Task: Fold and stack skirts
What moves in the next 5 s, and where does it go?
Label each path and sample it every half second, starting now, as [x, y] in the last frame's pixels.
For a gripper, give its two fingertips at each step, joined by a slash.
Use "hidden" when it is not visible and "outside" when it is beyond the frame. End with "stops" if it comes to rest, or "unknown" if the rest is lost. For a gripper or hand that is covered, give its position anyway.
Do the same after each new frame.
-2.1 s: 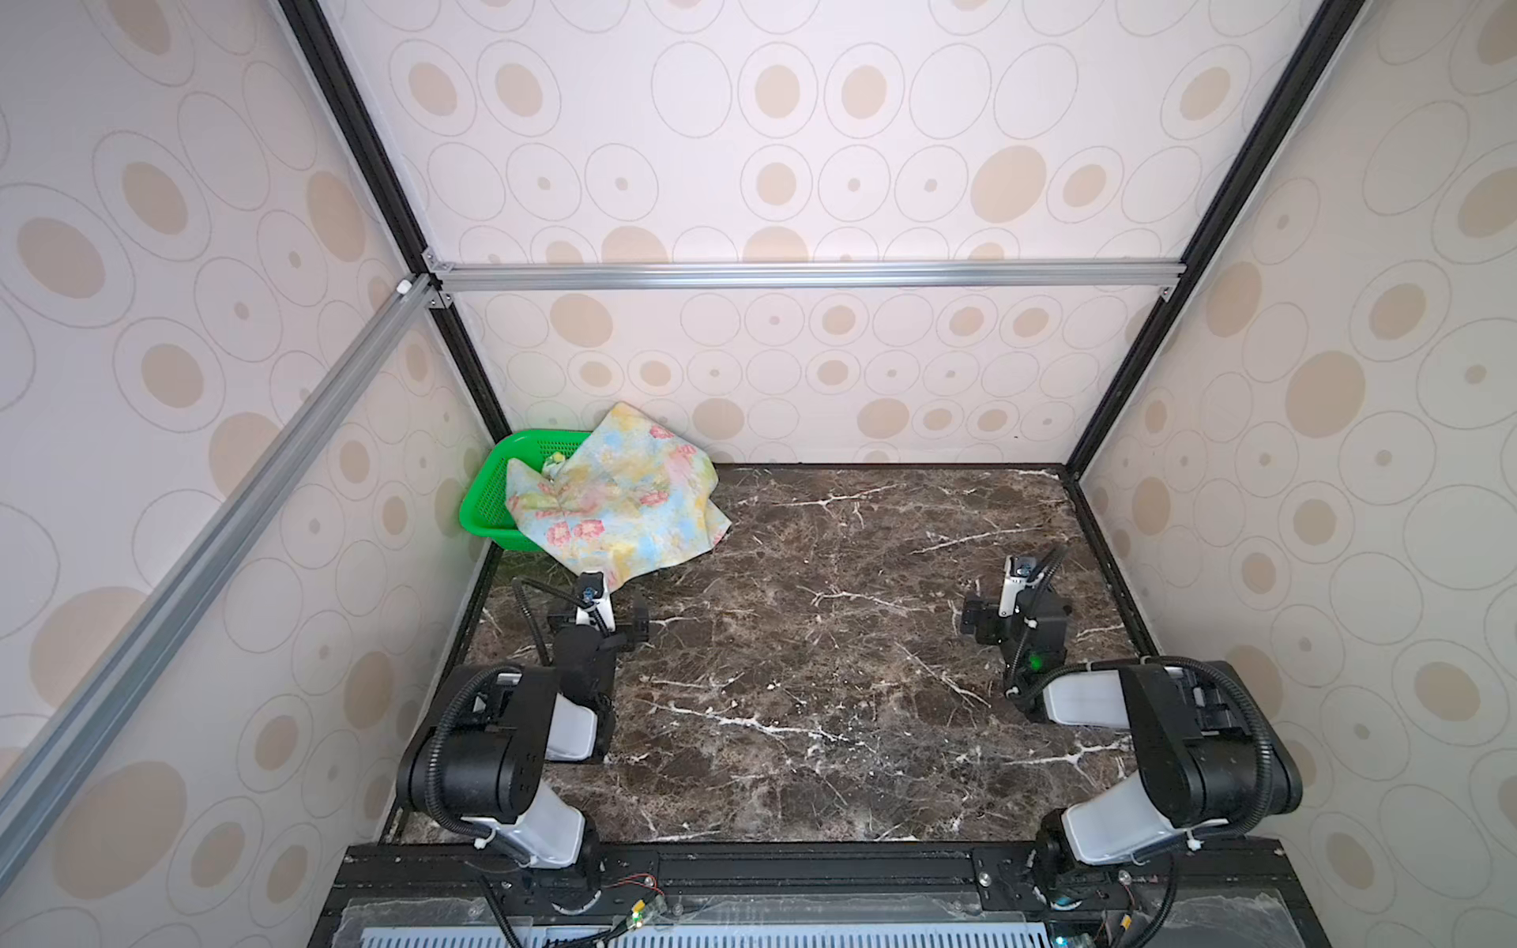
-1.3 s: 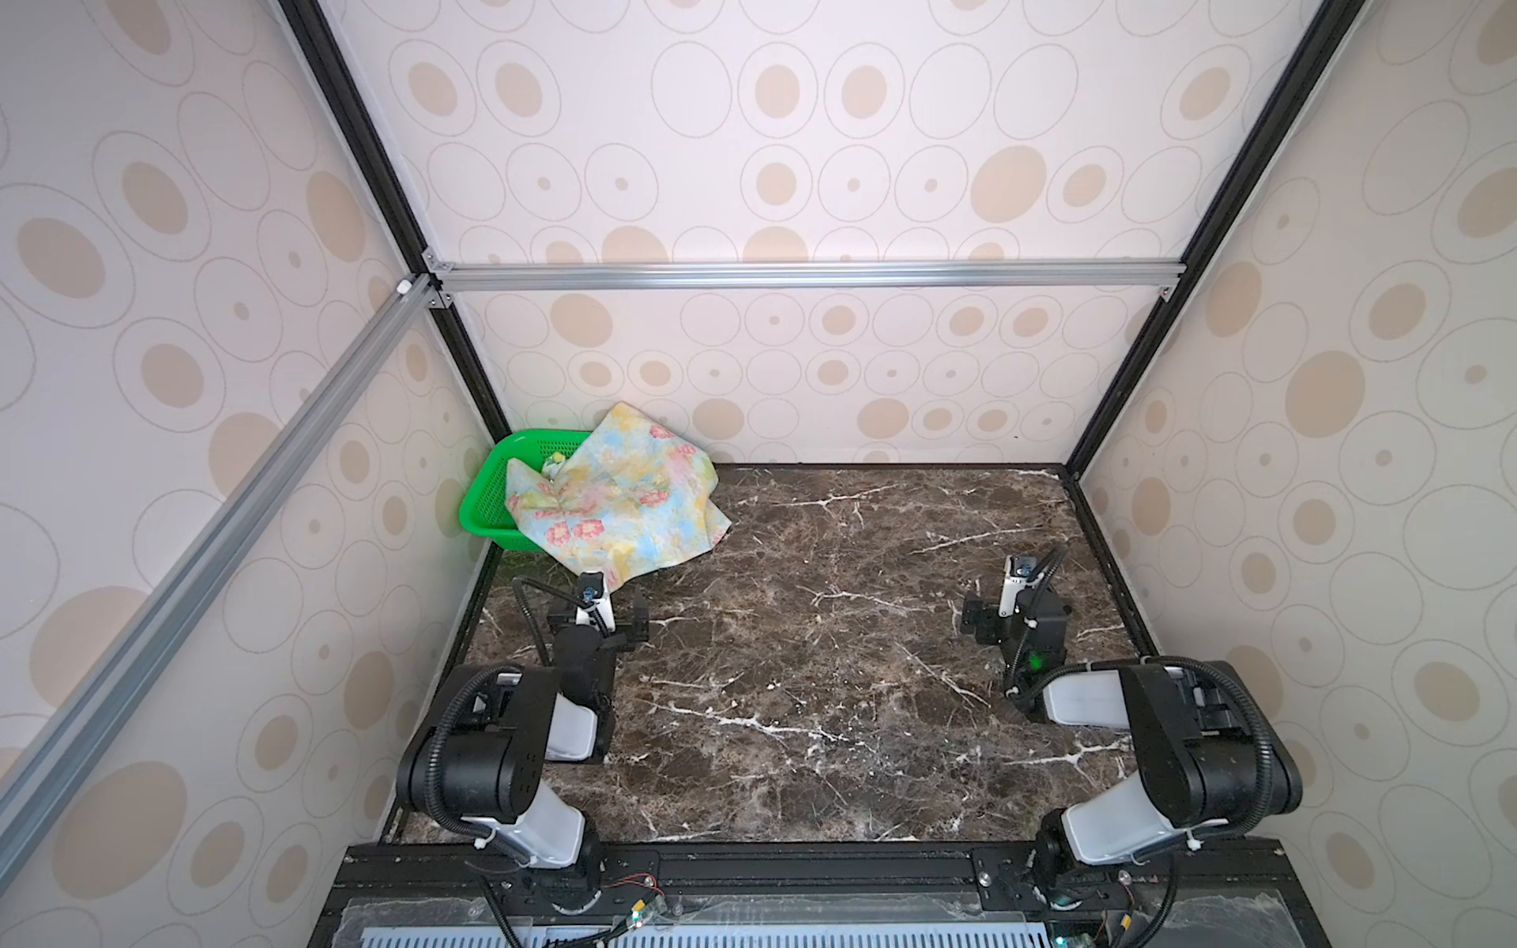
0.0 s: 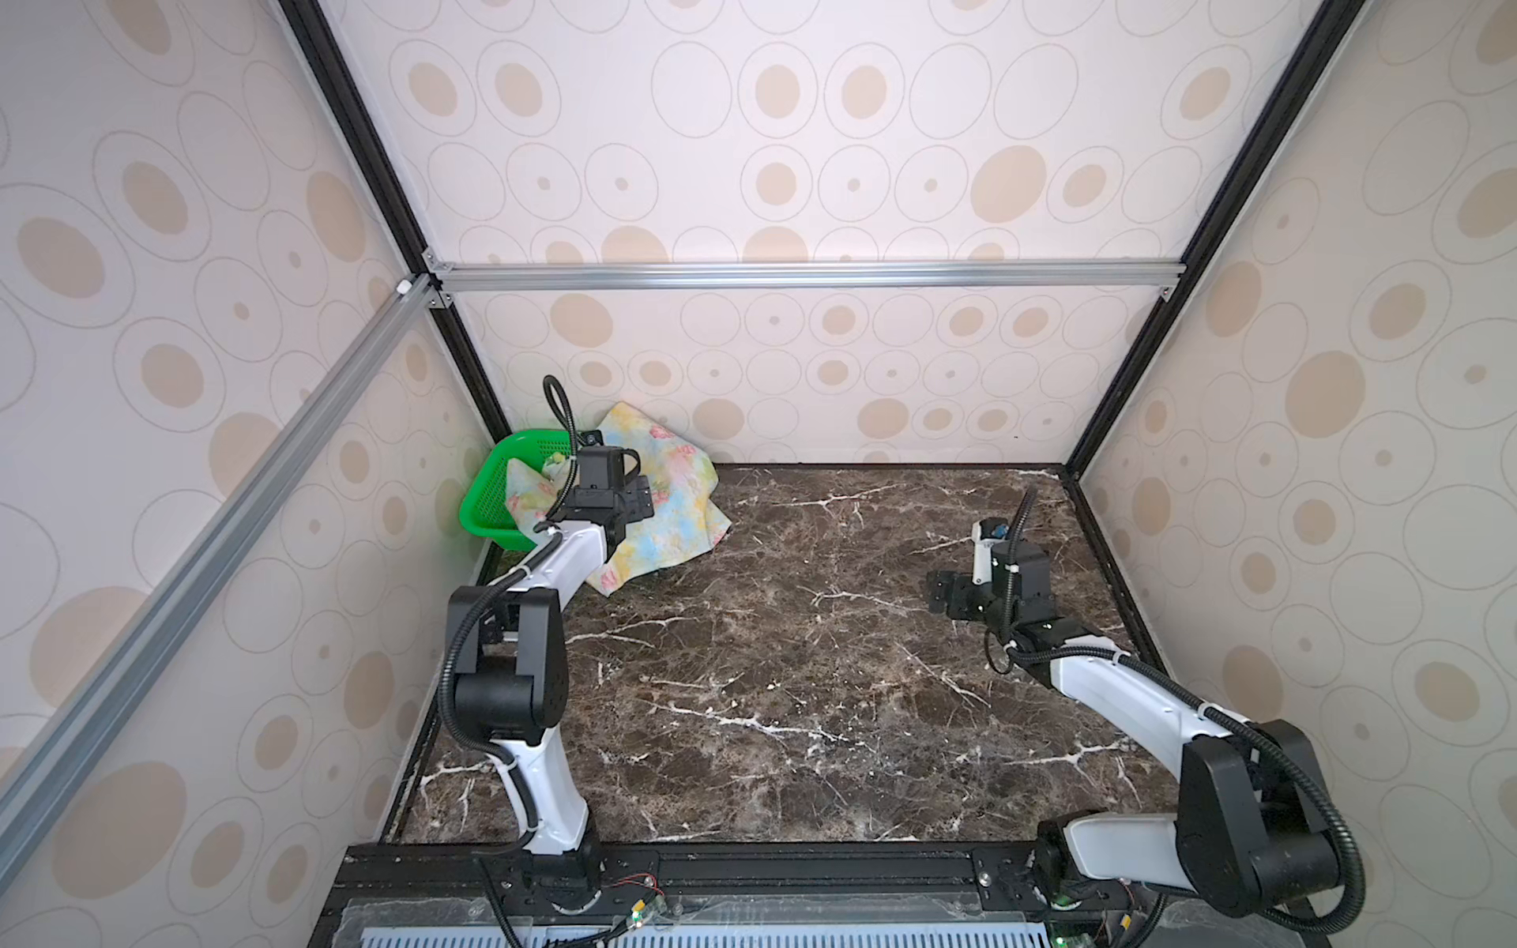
pastel floral skirt: [623, 498] [623, 498] [629, 495] [640, 504] [696, 519] [786, 573] [812, 643] [815, 645] [818, 647] [818, 636] [818, 628]
robot's left gripper: [582, 499]/[636, 488] [595, 514]/[632, 509] [614, 509]/[615, 509] [589, 405]/[590, 404] [681, 366]/[682, 366] [765, 445]/[766, 445] [700, 569]/[741, 566] [738, 633]/[767, 630] [764, 632]/[791, 628] [794, 577]/[821, 575] [776, 609]/[804, 608]
robot's right gripper: [929, 576]/[983, 578] [925, 571]/[977, 575] [922, 568]/[973, 572] [923, 564]/[974, 568] [929, 556]/[982, 559] [934, 560]/[988, 564] [893, 600]/[945, 601] [888, 641]/[921, 645] [871, 668]/[899, 671] [805, 689]/[841, 685] [854, 639]/[904, 641]

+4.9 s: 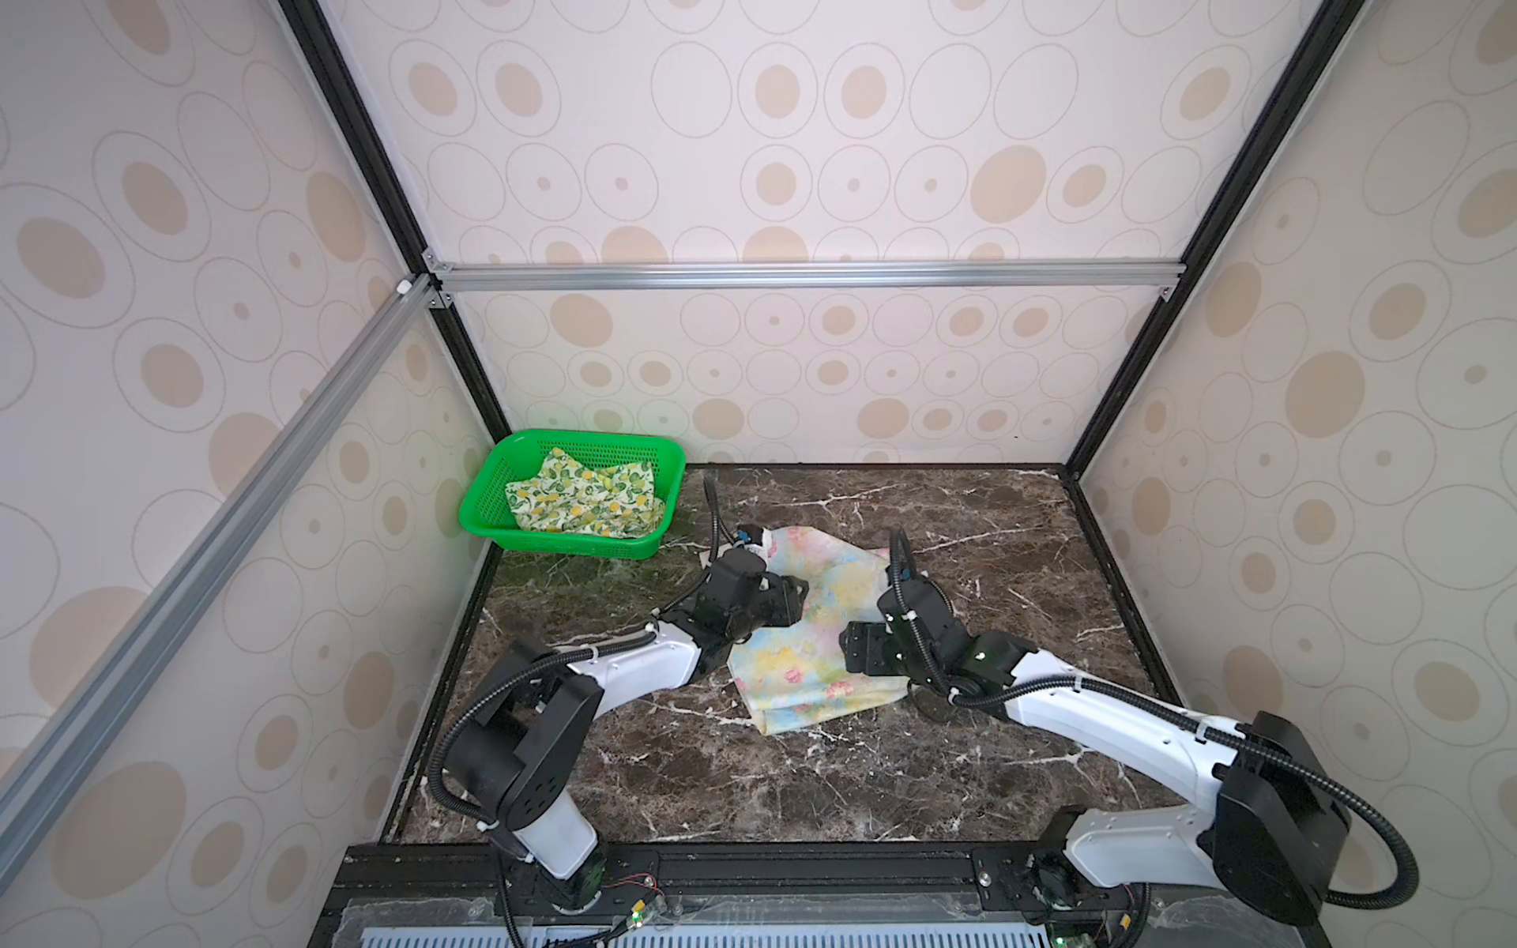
pastel floral skirt: [818, 628] [818, 628] [820, 609] [806, 619] [804, 621] [804, 621] [804, 616] [799, 614] [807, 603] [828, 576] [842, 577]
robot's left gripper: [779, 588]/[808, 587] [779, 649]/[806, 645] [786, 610]/[813, 606] [757, 545]/[786, 541] [808, 654]/[842, 661] [833, 740]/[871, 760] [818, 720]/[841, 733] [812, 711]/[813, 712] [801, 697]/[802, 697] [770, 627]/[771, 627] [724, 473]/[725, 473]
robot's right gripper: [841, 639]/[889, 639] [901, 646]/[926, 652] [847, 671]/[867, 674] [783, 674]/[813, 673] [911, 630]/[946, 643] [910, 641]/[939, 657] [903, 635]/[931, 651] [905, 640]/[930, 654] [892, 643]/[908, 650] [904, 596]/[906, 596] [942, 492]/[944, 492]

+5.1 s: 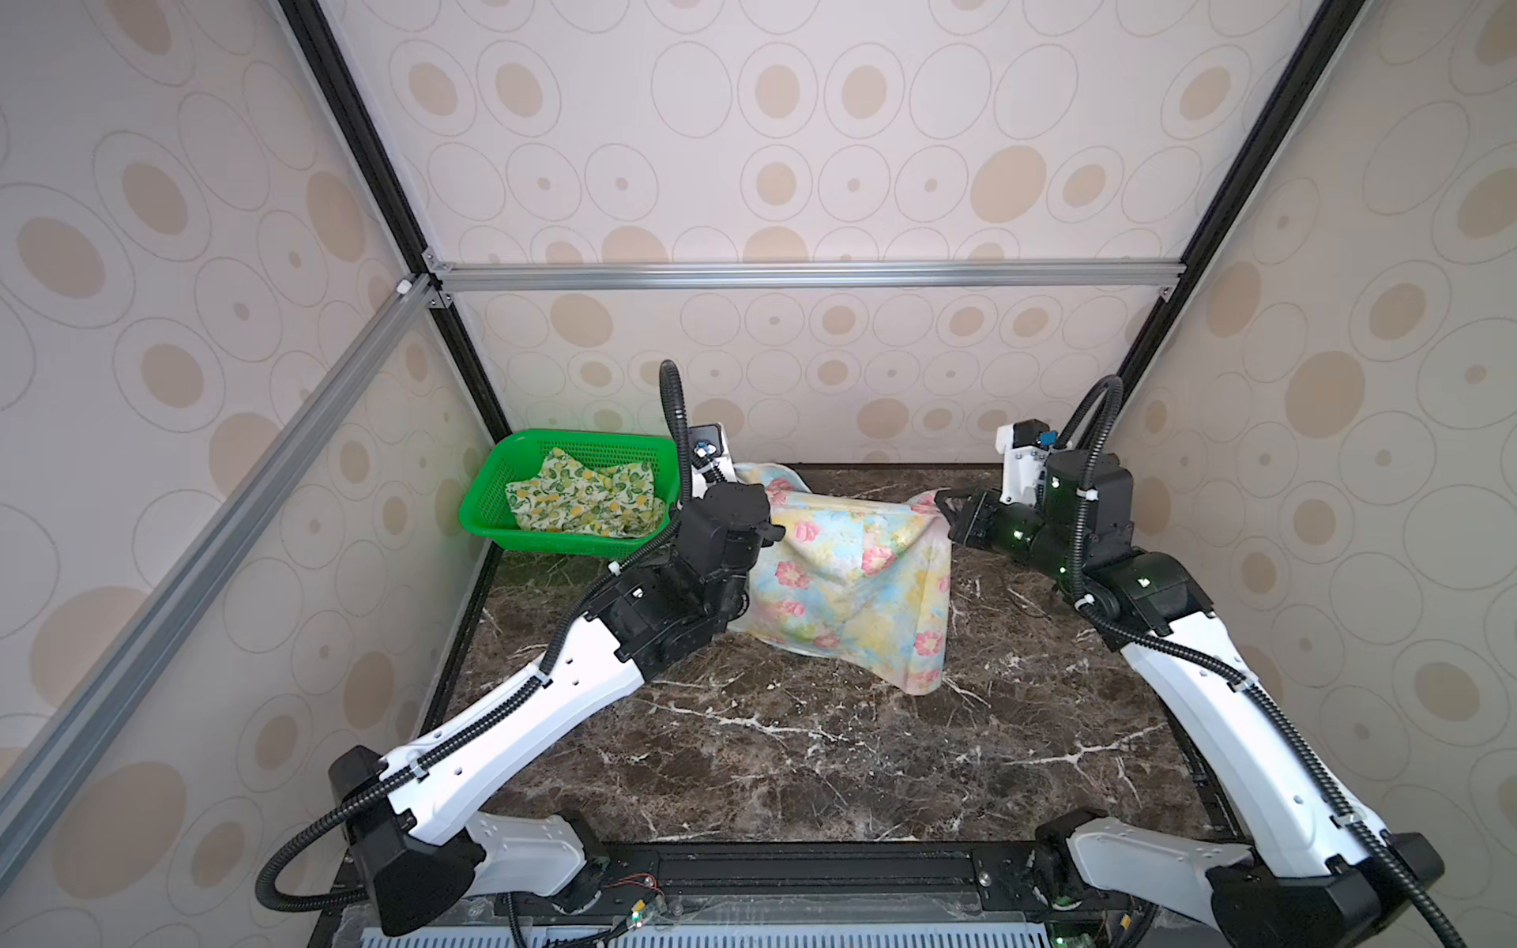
pastel floral skirt: [844, 578] [846, 526] [834, 510] [825, 595] [825, 595] [825, 595] [825, 595] [825, 595] [828, 606] [830, 621] [830, 621]
robot's left gripper: [723, 472]/[724, 472] [742, 422]/[743, 422] [732, 502]/[735, 502] [684, 665]/[725, 657] [715, 656]/[750, 659] [732, 639]/[755, 641] [740, 640]/[741, 640] [733, 639]/[733, 639] [715, 648]/[715, 648] [694, 670]/[718, 671] [700, 676]/[709, 677]
robot's right gripper: [940, 495]/[942, 496] [936, 442]/[938, 442] [926, 522]/[928, 522] [888, 681]/[922, 686] [878, 670]/[914, 670] [867, 678]/[903, 675] [842, 674]/[877, 661] [867, 659]/[868, 659] [914, 667]/[916, 667] [917, 714]/[947, 710] [909, 726]/[928, 724]

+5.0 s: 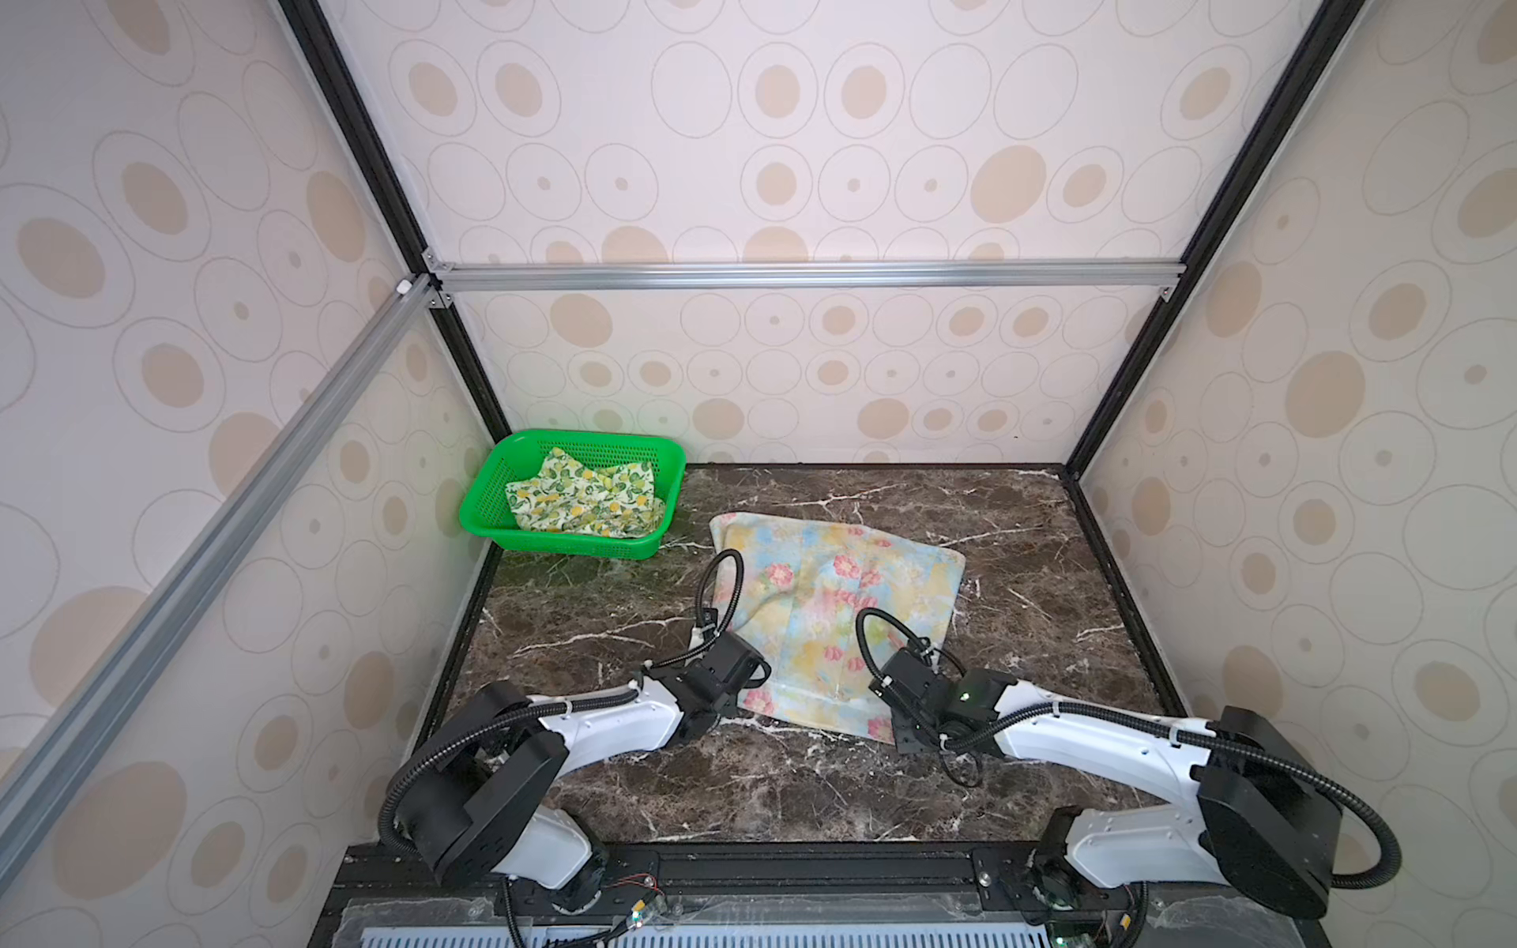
pastel floral skirt: [830, 621] [834, 603] [835, 576] [837, 546] [877, 438] [827, 588] [827, 616] stops
robot's left gripper: [700, 676]/[709, 677] [711, 648]/[711, 648] [690, 494]/[691, 494] [707, 437]/[707, 437] [726, 374]/[727, 374] [703, 608]/[709, 608] [673, 637]/[704, 633] [709, 660]/[726, 660] [707, 670]/[722, 669] [713, 699]/[743, 700] [687, 712]/[728, 715]
robot's right gripper: [909, 726]/[928, 724] [919, 693]/[921, 693] [955, 553]/[957, 553] [977, 499]/[979, 499] [986, 427]/[988, 427] [939, 667]/[948, 668] [925, 671]/[945, 674] [924, 693]/[926, 693] [928, 688]/[930, 688] [936, 658]/[942, 659] [933, 687]/[965, 695]

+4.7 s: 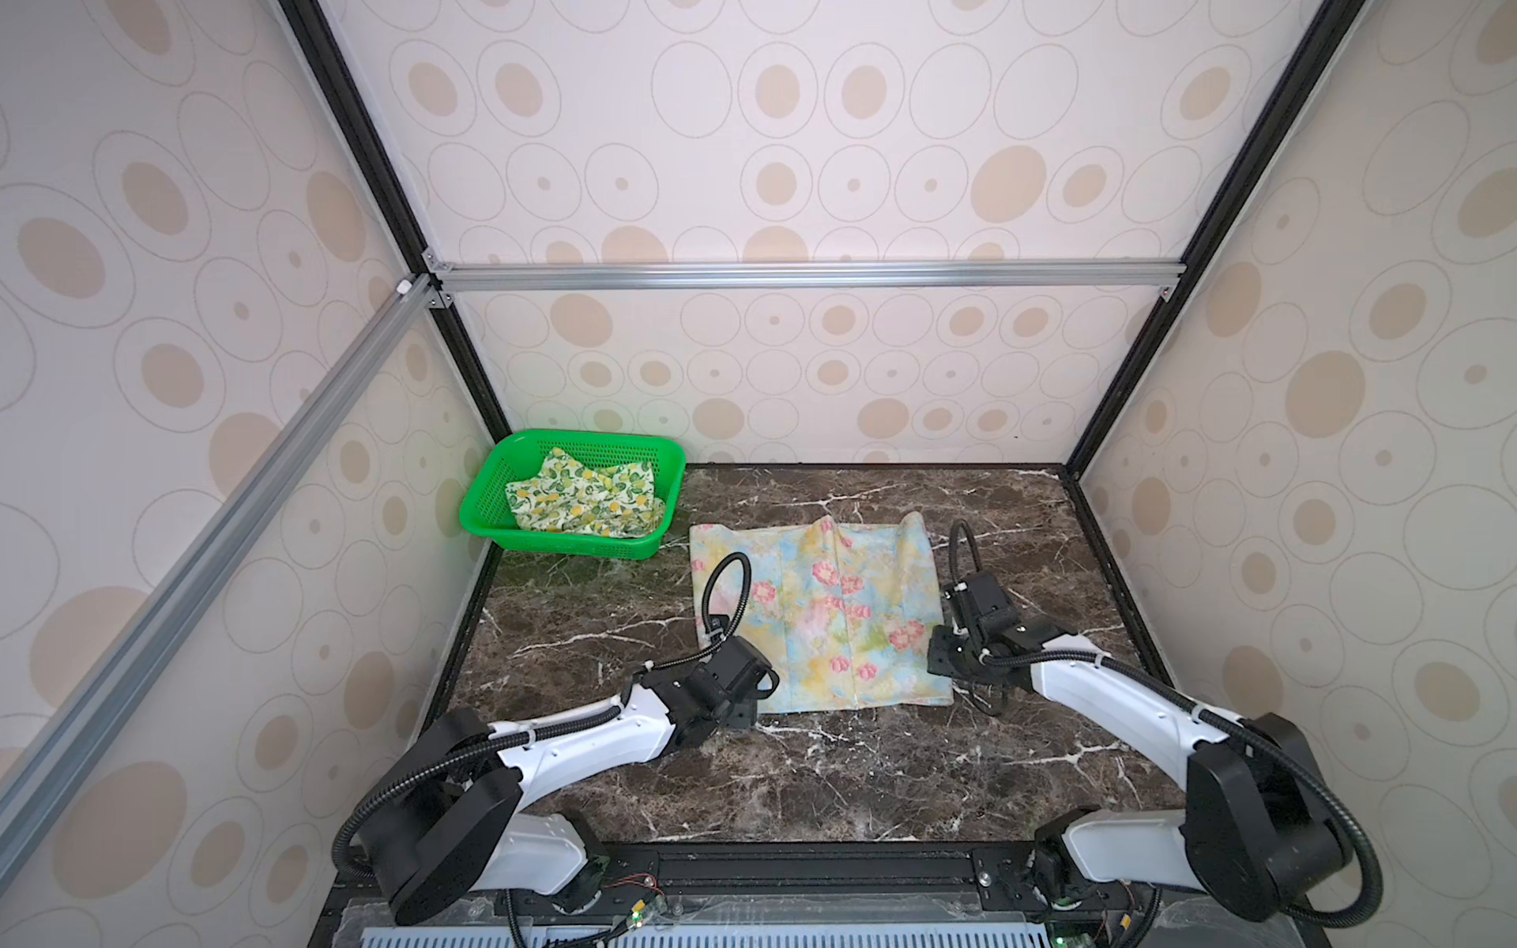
pastel floral skirt: [820, 614] [820, 614] [820, 612] [816, 608] [799, 616] [792, 628] [793, 628] [793, 621] [761, 592] [707, 623] [787, 629]
robot's left gripper: [706, 691]/[747, 693] [689, 718]/[726, 720] [702, 717]/[723, 718] [712, 695]/[712, 695] [687, 635]/[687, 635] [686, 648]/[687, 648] [686, 651]/[687, 651] [679, 646]/[680, 646] [619, 504]/[620, 504] [691, 428]/[692, 428] [855, 480]/[856, 480]
robot's right gripper: [930, 655]/[958, 661] [933, 697]/[958, 704] [927, 700]/[950, 708] [940, 681]/[942, 681] [956, 629]/[960, 630] [892, 723]/[923, 728] [866, 716]/[896, 721] [876, 712]/[877, 712] [882, 608]/[884, 608] [854, 670]/[855, 671] [903, 698]/[904, 699]

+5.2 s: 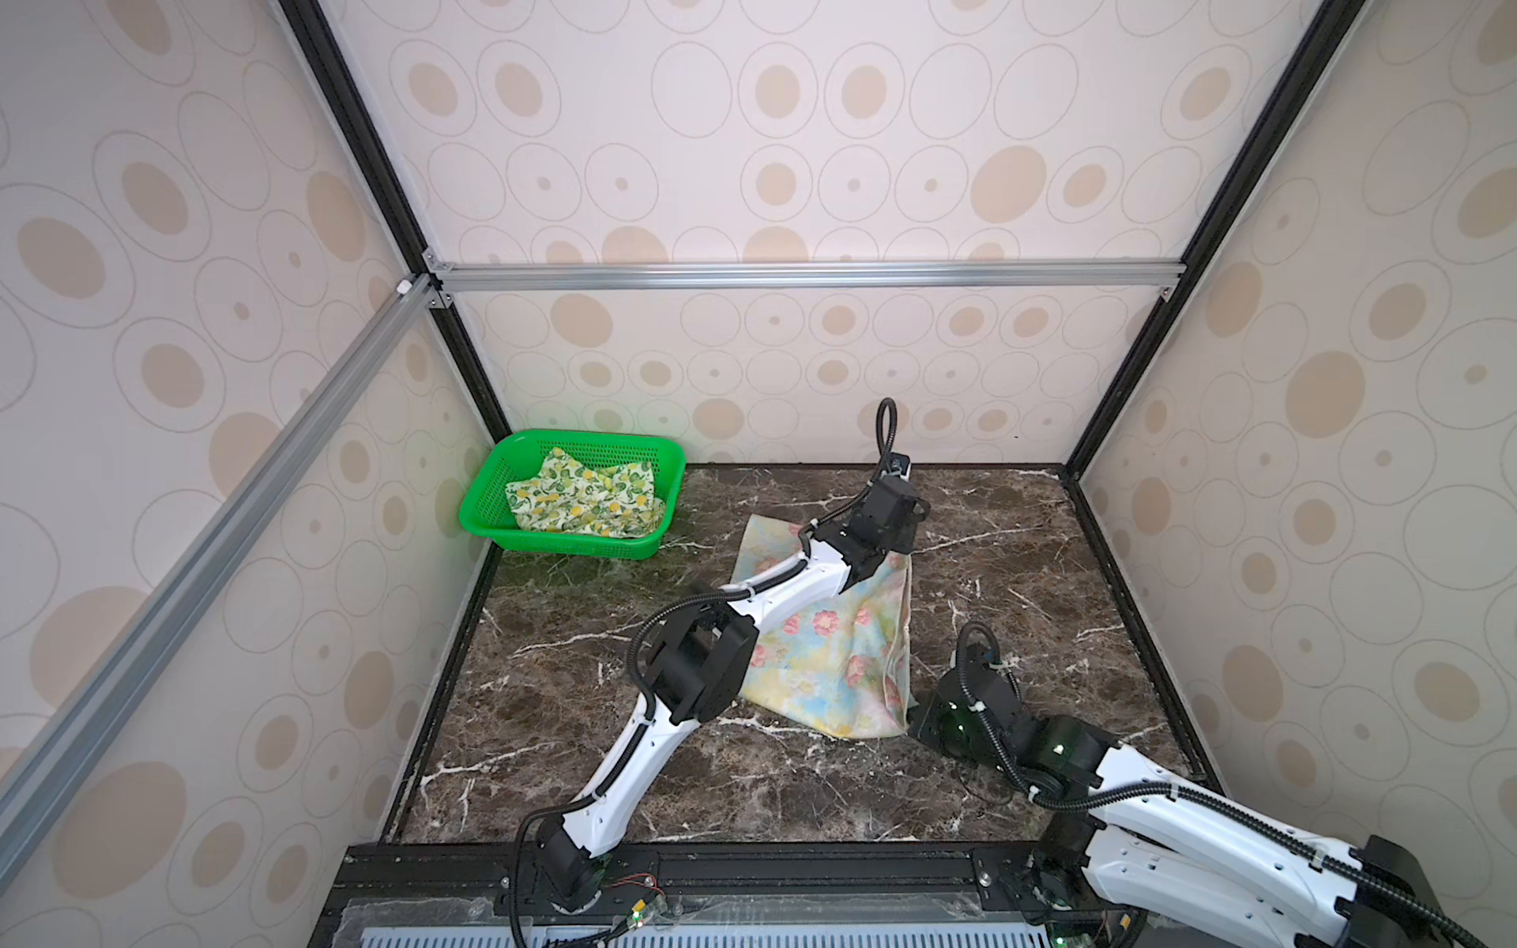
robot's left gripper: [891, 504]/[892, 504] [774, 544]/[806, 544] [751, 657]/[775, 654] [736, 644]/[759, 641] [724, 550]/[750, 546] [765, 625]/[811, 629] [754, 710]/[797, 715] [759, 715]/[788, 718] [763, 725]/[787, 729] [770, 730]/[771, 730] [758, 725]/[758, 725]
robot's right gripper: [909, 713]/[912, 715] [901, 672]/[934, 680] [905, 676]/[907, 677] [878, 707]/[879, 707] [776, 683]/[781, 684] [906, 620]/[933, 632] [938, 627]/[970, 642] [946, 621]/[977, 637] [944, 625]/[974, 640] [941, 625]/[970, 639] [937, 629]/[958, 641]

